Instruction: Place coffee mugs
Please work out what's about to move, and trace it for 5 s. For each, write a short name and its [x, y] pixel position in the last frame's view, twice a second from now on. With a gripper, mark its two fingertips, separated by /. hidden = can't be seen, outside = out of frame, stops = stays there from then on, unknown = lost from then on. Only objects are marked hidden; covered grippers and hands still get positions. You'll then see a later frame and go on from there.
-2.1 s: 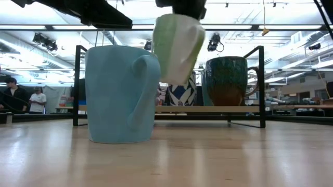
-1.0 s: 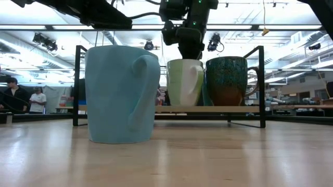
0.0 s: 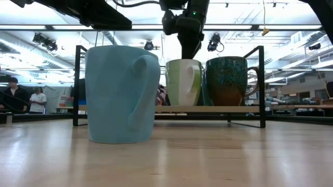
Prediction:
light blue mug: [122, 94] [122, 94] [122, 94] [122, 94] [122, 94] [122, 94] [122, 94] [120, 87] [118, 80] [116, 73] [126, 66]
robot's left gripper: [132, 27]/[132, 24] [131, 32]/[130, 29] [132, 33]/[128, 26] [124, 44]/[123, 33] [128, 44]/[130, 31] [119, 58]/[123, 44] [112, 84]/[116, 75] [111, 97]/[113, 93] [112, 96]/[113, 95] [117, 79]/[118, 78] [130, 65]/[130, 64]
robot's right gripper: [183, 66]/[184, 67] [183, 41]/[184, 41] [199, 23]/[200, 24] [204, 20]/[205, 21] [215, 22]/[215, 22] [218, 21]/[219, 21] stops

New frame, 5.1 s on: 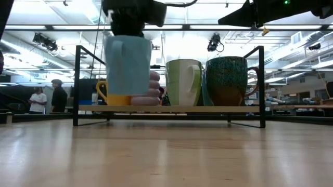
light blue mug: [128, 65] [138, 75] [145, 78] [148, 80] [149, 83] stops
robot's left gripper: [133, 67]/[132, 66] [144, 72]/[144, 72] [150, 77]/[149, 77] [153, 78]/[153, 78] [155, 82]/[154, 81] [154, 82]/[154, 82] [156, 82]/[155, 82] [158, 77]/[156, 78] [160, 65]/[158, 65] [148, 36]/[146, 31] [106, 24]/[101, 12]

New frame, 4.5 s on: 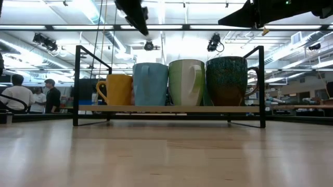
purple and white mug: hidden hidden hidden hidden hidden hidden [1, 82] [34, 71] [82, 57] [102, 53] [101, 59]
robot's left gripper: [148, 36]/[146, 31] [106, 24]/[101, 12] [47, 16]/[37, 2] outside outside outside outside [33, 73]/[32, 72] [94, 63]/[94, 62] [108, 53]/[109, 52] [110, 59]/[109, 59]
robot's right gripper: [218, 23]/[219, 23] [218, 21]/[218, 21] [215, 14]/[215, 14] [211, 14]/[211, 14] [209, 16]/[210, 16] stops

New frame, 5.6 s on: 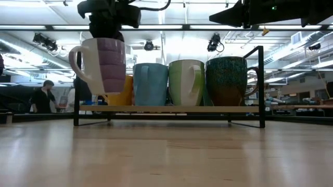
purple and white mug: [101, 66] [105, 70] [108, 74] [109, 79] [109, 81] stops
robot's left gripper: [111, 64]/[110, 63] [115, 67]/[114, 66] [116, 69]/[116, 69] [114, 78]/[114, 77] [116, 78]/[116, 78] [116, 78]/[116, 78] [117, 78]/[116, 78] [128, 58]/[128, 57] [132, 34]/[132, 33] [115, 16]/[114, 12] [100, 19]/[100, 15]
robot's right gripper: [209, 18]/[209, 19] [209, 18]/[209, 19] [209, 19]/[209, 19] [209, 19]/[209, 19] [209, 18]/[209, 19] [209, 18]/[209, 19] [209, 18]/[209, 19] [209, 19]/[209, 19] [221, 13]/[220, 14] [239, 10]/[239, 10] [251, 21]/[251, 21]

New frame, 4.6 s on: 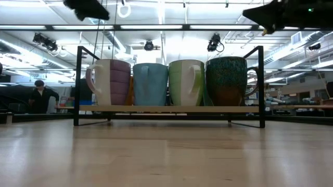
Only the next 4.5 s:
robot's left gripper: [111, 17]/[111, 14] [98, 20]/[97, 16] [89, 31]/[88, 28] [89, 42]/[88, 39] stops
robot's right gripper: [242, 13]/[242, 13] [253, 24]/[253, 24] [257, 31]/[257, 31] [257, 35]/[257, 36] stops

